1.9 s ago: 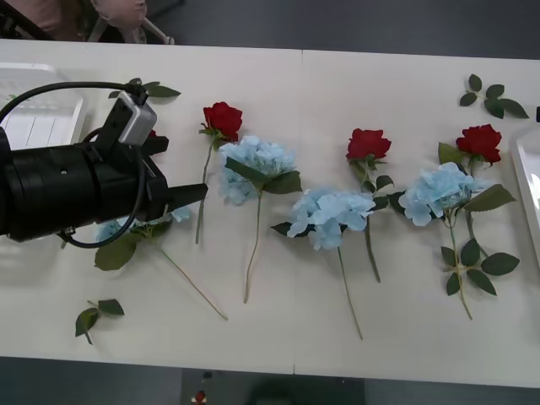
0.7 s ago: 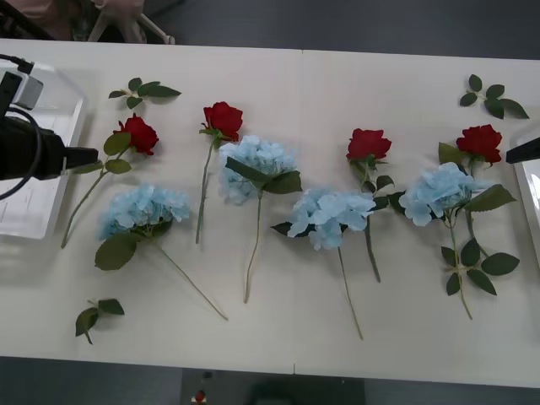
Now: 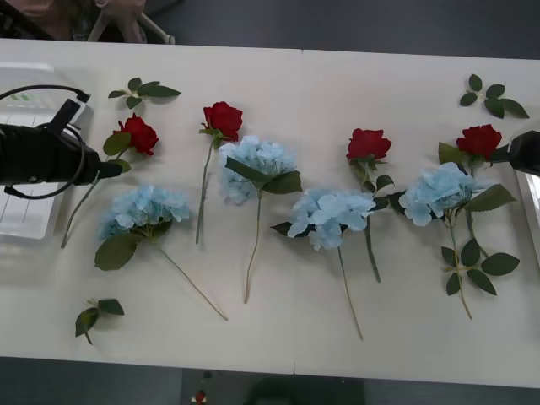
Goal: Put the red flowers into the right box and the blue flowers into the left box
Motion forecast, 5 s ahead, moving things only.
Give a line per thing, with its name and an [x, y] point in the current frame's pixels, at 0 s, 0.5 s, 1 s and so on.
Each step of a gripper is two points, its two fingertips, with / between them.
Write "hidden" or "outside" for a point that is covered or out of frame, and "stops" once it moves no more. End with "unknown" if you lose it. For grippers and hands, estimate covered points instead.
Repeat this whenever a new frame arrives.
red rose with leaves: [115, 164] [115, 164] [115, 164] [115, 164] [116, 165] [138, 135] [158, 60] [233, 41] [315, 65] [337, 78] [341, 81]
red rose with leaves: [471, 173] [471, 173] [471, 173] [471, 174] [468, 175] [499, 146] hidden hidden [532, 110] [474, 138] [445, 152]
blue hydrangea: [450, 216] [450, 216] [444, 218] [439, 220] [436, 220] [468, 205] hidden hidden [515, 192] [476, 201] [456, 206]
robot's left gripper: [118, 168]/[86, 148] [130, 177]/[99, 155] [142, 174]/[111, 152] [139, 175]/[108, 153] [129, 168]/[119, 161] [132, 154]/[132, 154] [161, 57]/[161, 57] [227, 39]/[227, 39] [328, 62]/[328, 61] [339, 93]/[338, 93] [341, 93]/[341, 93]
robot's right gripper: [495, 158]/outside [466, 177]/[508, 189] [459, 181]/[502, 191] [450, 184]/[488, 193] [467, 189]/[469, 190] [490, 172]/[490, 172] outside outside outside [500, 128]/[522, 142] [495, 100]/[522, 108]

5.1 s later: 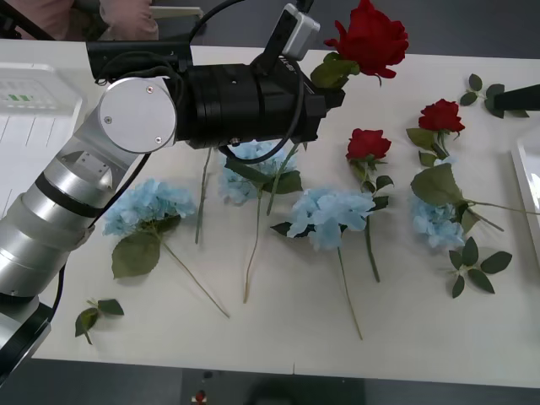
red rose with leaves: [341, 81] [341, 81] [341, 81] [341, 81] [341, 81] [341, 81] [341, 82] [355, 83] [399, 74] hidden hidden
robot's left gripper: [341, 93]/[341, 93] [341, 93]/[341, 93] [341, 93]/[341, 93] [341, 93]/[341, 93] [341, 93]/[341, 93] [341, 93]/[341, 93] [342, 93]/[341, 92] [359, 111]/[326, 76] [360, 113]/[325, 76] [358, 82]/[328, 83] [345, 92]/[320, 102]
robot's right gripper: [498, 100]/[520, 101] [463, 106]/[466, 84] [382, 149]/[385, 128] [299, 160]/[308, 139] [271, 177]/[284, 158] [270, 165]/[274, 161] [267, 161]/[267, 160] [273, 160]/[273, 160] [353, 152]/[353, 152] [530, 128]/[530, 128] outside

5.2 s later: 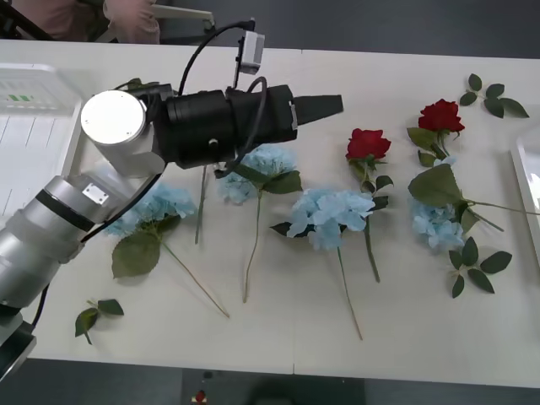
blue hydrangea: [155, 235] [155, 235] [155, 235] [155, 235] [155, 235] [157, 232] [159, 229] [156, 230] [136, 224] [42, 147] [7, 144]
robot's left gripper: [340, 101]/[315, 109] [232, 161]/[212, 161] [179, 196]/[150, 215] [151, 215]/[110, 230] [167, 236]/[126, 250] [177, 218]/[136, 229] [179, 227]/[143, 233] [162, 228]/[161, 228] [139, 226]/[138, 226] outside outside
robot's right gripper: outside outside outside outside [535, 146]/outside [461, 132]/[503, 137] [439, 141]/[480, 145] [434, 151]/[474, 157] [432, 155]/[470, 162] [446, 161]/[450, 162] [444, 163]/[444, 163]

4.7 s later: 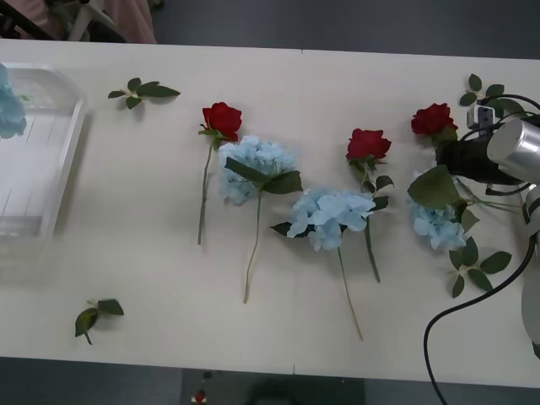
red rose with leaves: [449, 152] [447, 150] [439, 155] [439, 155] [446, 155] [473, 139] hidden hidden hidden hidden hidden
red rose with bare stem: [215, 152] [215, 152] [215, 152] [215, 152] [215, 152] [215, 152] [215, 152] [216, 153] [213, 145] [220, 89] [278, 54]
blue hydrangea: [3, 114] [10, 165] [7, 165] [7, 165] hidden [7, 165] [7, 165] [7, 165] [7, 165] hidden hidden
blue hydrangea: [456, 206] [456, 209] [456, 209] [455, 210] [450, 212] [439, 215] stops
robot's left gripper: outside outside outside [94, 128]/[48, 130] [183, 160]/[141, 151] [212, 153]/[172, 146] [225, 163]/[187, 154] [219, 158]/[209, 156] [208, 157]/[208, 157] [219, 95]/[218, 95] [286, 49]/[286, 50]
robot's right gripper: [447, 161]/[447, 161] [445, 154]/[449, 154] [430, 145]/[461, 152] [423, 153]/[454, 160] [434, 157]/[439, 158] [454, 150]/[454, 150] outside outside outside outside [521, 111]/[538, 97]

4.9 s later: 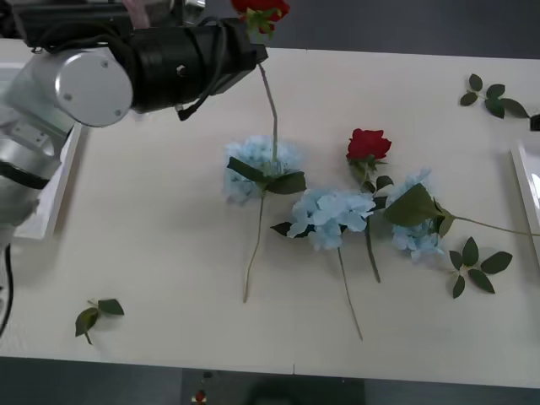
red rose with bare stem: [263, 52] [339, 60] [399, 66] [399, 66] [399, 66] [397, 63] [395, 60] [469, 54] hidden hidden hidden
robot's left gripper: [264, 50]/[264, 51] [369, 42]/[369, 42] [401, 56]/[400, 57] [401, 56]/[400, 56] [400, 56]/[400, 56] [400, 52]/[400, 52] [425, 36]/[378, 64] [363, 24]/[318, 54] [270, 148]/[237, 155] [239, 205]/[203, 204] [278, 211]/[241, 206]
robot's right gripper: [534, 120]/outside [467, 119]/[471, 101] [448, 100]/[438, 106] [416, 110]/[403, 117] [373, 126]/[368, 128] [370, 113]/[370, 114] [366, 113]/[366, 113] [428, 104]/[428, 104] outside outside outside

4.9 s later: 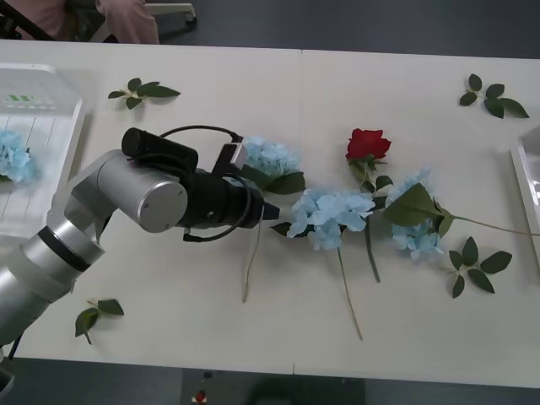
blue hydrangea: [262, 192] [265, 192] [268, 192] [269, 193] [268, 193] [243, 166] [211, 132] [13, 80] [2, 143] [3, 143] hidden
blue hydrangea: [439, 216] [439, 216] [439, 216] [439, 216] [439, 216] [443, 216] [448, 216] [444, 195] [435, 111] [371, 52] [300, 45]
robot's left gripper: [275, 212]/[238, 207] [291, 214]/[254, 204] [284, 207]/[262, 196] [281, 212]/[256, 196] [271, 207]/[264, 203] [267, 204]/[267, 204] [204, 155]/[203, 155] outside outside outside [14, 117]/outside
robot's right gripper: outside outside outside [477, 171]/[527, 175] [462, 207]/[513, 210] [445, 217]/[484, 220] [470, 233]/[472, 233] [464, 215]/[465, 215] [456, 144]/[456, 144] [375, 87]/[375, 87] [291, 72]/[291, 72]

